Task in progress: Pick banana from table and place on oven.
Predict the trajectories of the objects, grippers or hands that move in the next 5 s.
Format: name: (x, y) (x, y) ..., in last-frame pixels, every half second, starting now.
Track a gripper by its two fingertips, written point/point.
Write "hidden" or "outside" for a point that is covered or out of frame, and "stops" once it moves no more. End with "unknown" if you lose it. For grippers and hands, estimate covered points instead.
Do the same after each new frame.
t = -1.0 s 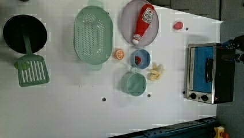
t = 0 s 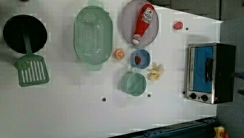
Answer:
peeled toy banana: (156, 72) (156, 72) (156, 72) (156, 72) (156, 72) (160, 70) (173, 66) (209, 64) (238, 59) (238, 63) (239, 73)
robot gripper: (230, 75)/(238, 91) (185, 73)/(195, 86) (167, 68)/(176, 80) (155, 70)/(164, 81) (150, 73)/(158, 81) (155, 73)/(159, 77) (166, 69)/(172, 74) (203, 67)/(210, 74) (233, 61)/(241, 68) (234, 65)/(242, 71) (234, 75)/(241, 80)

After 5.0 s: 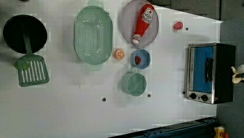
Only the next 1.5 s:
peeled toy banana: (239, 74) (236, 73) (231, 77) (230, 78)
robot gripper: (234, 76)/(241, 81) (231, 75)/(238, 81) (229, 70)/(237, 81) outside

